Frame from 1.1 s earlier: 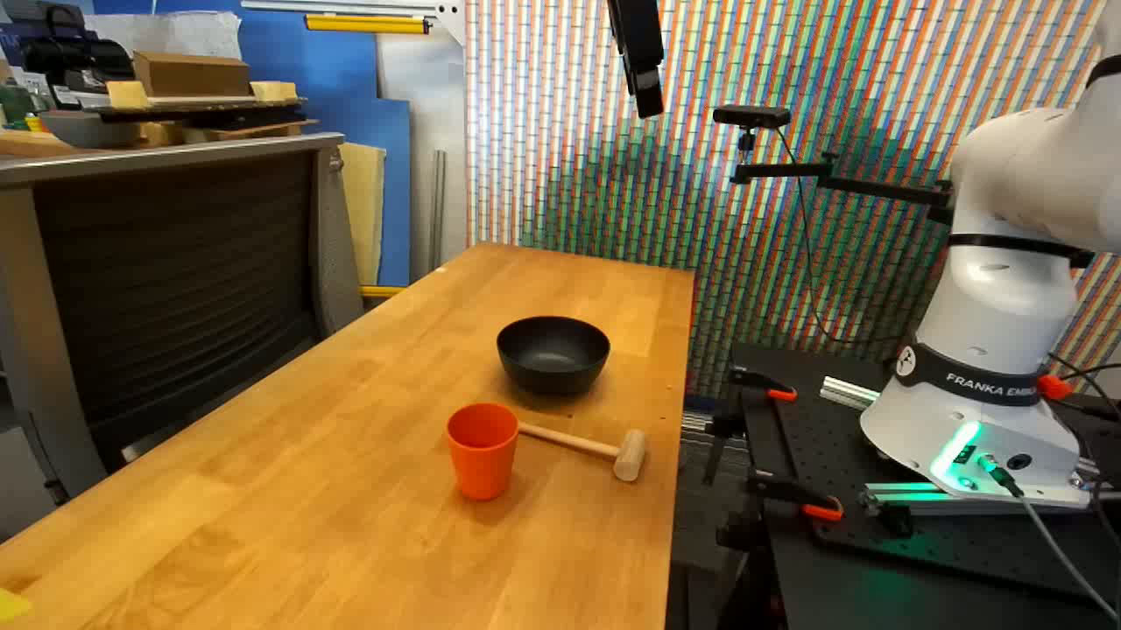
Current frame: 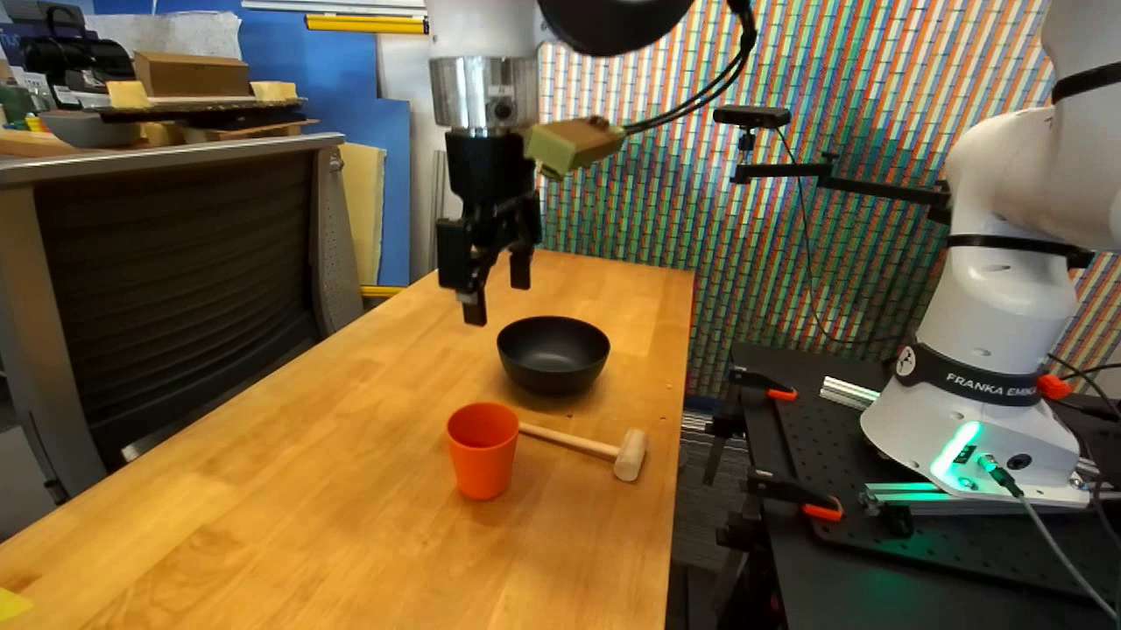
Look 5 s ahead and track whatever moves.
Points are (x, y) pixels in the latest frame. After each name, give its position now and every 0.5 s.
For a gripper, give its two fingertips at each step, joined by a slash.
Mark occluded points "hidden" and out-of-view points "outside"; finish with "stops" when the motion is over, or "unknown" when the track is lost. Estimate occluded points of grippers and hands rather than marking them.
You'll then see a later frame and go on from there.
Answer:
orange plastic cup: (482, 450) (482, 450) (484, 459) (488, 456) (489, 453) (492, 452) (501, 448) (501, 446) (474, 351) (495, 331) (536, 342)
gripper: (519, 286)/(479, 320) (514, 354)/(471, 393) (523, 389)/(474, 428) (510, 385)/(454, 420) (497, 358)/(436, 389) (541, 373)/(486, 406) (555, 414)/(528, 436) (533, 420)/(526, 426) (496, 339)/(493, 341) (531, 256)/(528, 257) (570, 317)/(567, 318)

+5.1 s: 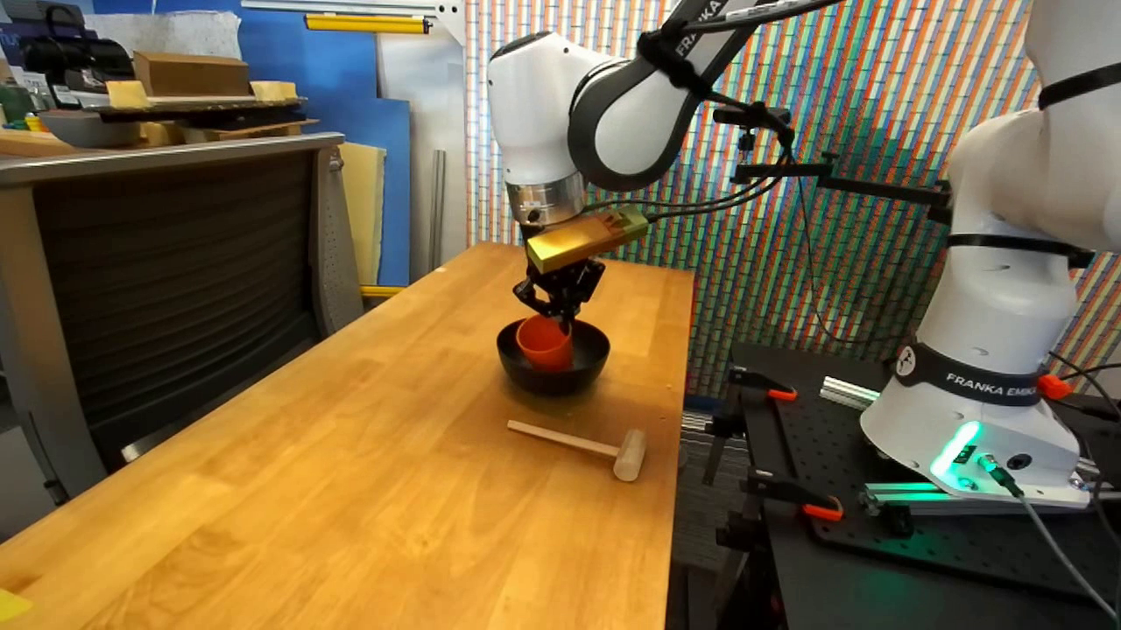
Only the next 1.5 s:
gripper: (569, 330)/(566, 331) (569, 325)/(540, 338) (558, 279)/(503, 305) (538, 209)/(477, 231)

